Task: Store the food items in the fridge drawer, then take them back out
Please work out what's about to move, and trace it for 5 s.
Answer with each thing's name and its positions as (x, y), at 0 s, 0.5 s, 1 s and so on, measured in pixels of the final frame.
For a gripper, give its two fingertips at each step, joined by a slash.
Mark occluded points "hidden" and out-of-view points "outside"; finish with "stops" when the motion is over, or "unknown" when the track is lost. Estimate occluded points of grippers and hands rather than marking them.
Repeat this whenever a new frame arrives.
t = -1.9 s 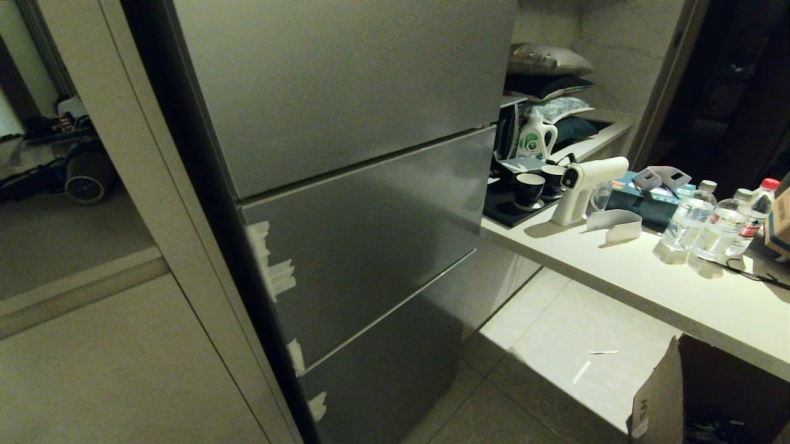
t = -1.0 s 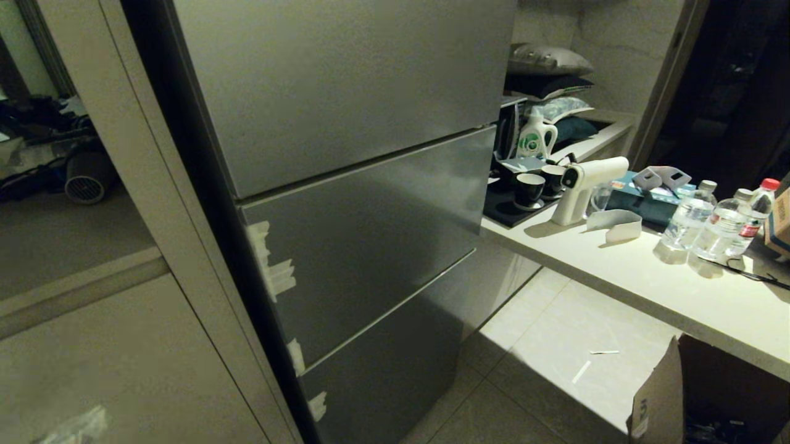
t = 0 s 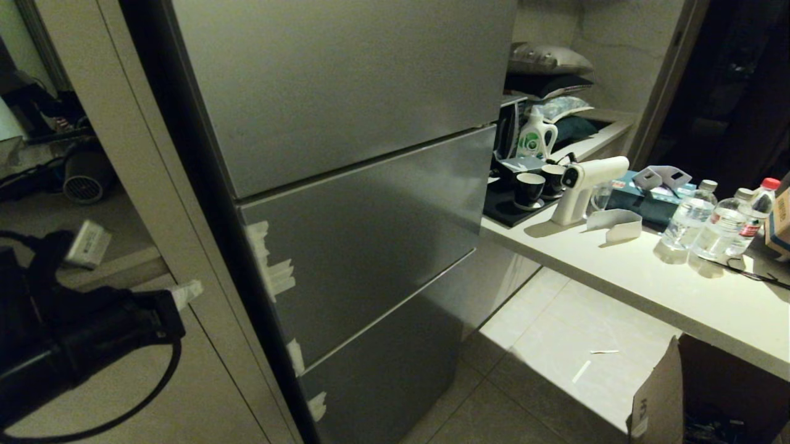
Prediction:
silver middle fridge door: (380, 234) (380, 234) (380, 234) (380, 234) (380, 234) (380, 234) (385, 237) (391, 241) (400, 252) (418, 270) (497, 280)
robot's left gripper: (190, 280)/(192, 280) (213, 254)/(215, 254) (223, 244)/(225, 243) (219, 243)/(221, 243) (234, 236)/(236, 236) (247, 236)/(249, 236) (265, 246)/(267, 246) (277, 249)/(279, 249) (303, 263)/(305, 264) (335, 285)/(338, 286) (361, 317)/(363, 318)

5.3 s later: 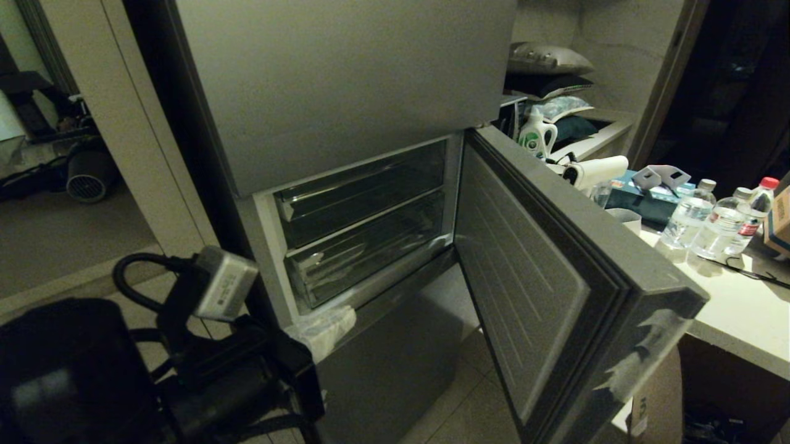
silver middle fridge door: (553, 286) (578, 266) (604, 246) (608, 237) (609, 234) (609, 234) (649, 242) (712, 258) (759, 271) hidden hidden
clear plastic fridge drawer: (365, 250) (365, 250) (365, 250) (365, 250) (365, 250) (365, 250) (408, 248) (504, 255) (613, 270) (696, 290) (705, 271)
robot's left gripper: (340, 298)/(342, 299) (161, 229)/(163, 228) outside outside outside stops

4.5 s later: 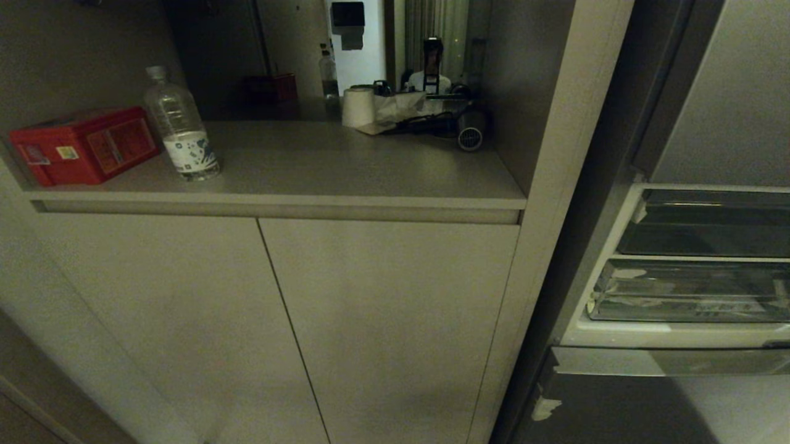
clear plastic fridge drawer: (701, 291) (705, 270) (708, 257) (710, 248) (712, 239) stops
robot's right gripper: outside outside outside outside outside outside (714, 318)/(716, 318) (654, 277)/(675, 278) (636, 262)/(680, 263) (624, 252)/(677, 250) (620, 239)/(676, 238)

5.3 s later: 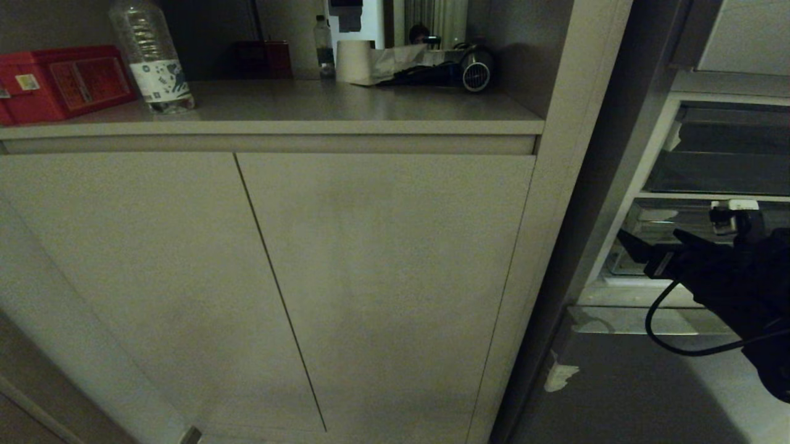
clear plastic fridge drawer: (712, 239) (712, 239) (712, 239) (712, 239) (712, 239) (716, 248) (721, 256) (725, 264) (728, 269) stops
robot's right gripper: (618, 233)/(674, 232) (619, 227)/(675, 228) (618, 227)/(674, 229) (619, 229)/(656, 229) (616, 229)/(618, 229) (625, 238)/(626, 238) (648, 259)/(649, 259) (649, 279)/(683, 277) (674, 299)/(734, 297) (731, 246)/outside outside

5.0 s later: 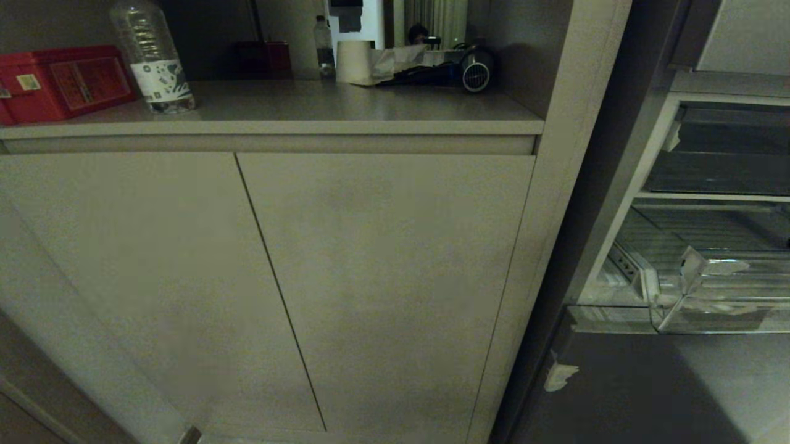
clear plastic fridge drawer: (728, 269) (728, 269) (729, 270) (730, 272) (735, 279) (741, 288) (745, 293) stops
robot's right gripper: outside (763, 225)/(765, 226) (736, 220)/(738, 221) (730, 236)/(732, 236) (754, 255)/(756, 255) (780, 278)/(782, 278) (779, 239)/(780, 240) outside outside outside outside

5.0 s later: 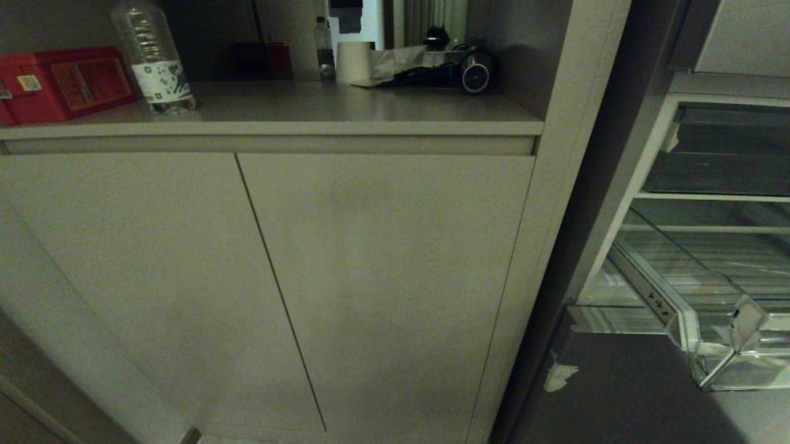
silver middle fridge door: hidden hidden hidden hidden hidden (738, 183) (670, 176) (555, 165) (518, 161) (530, 169) (553, 184)
clear plastic fridge drawer: (746, 295) (746, 295) (746, 295) (746, 295) (678, 273) (578, 241) (447, 226) (332, 233) (296, 236) (280, 257) (251, 291)

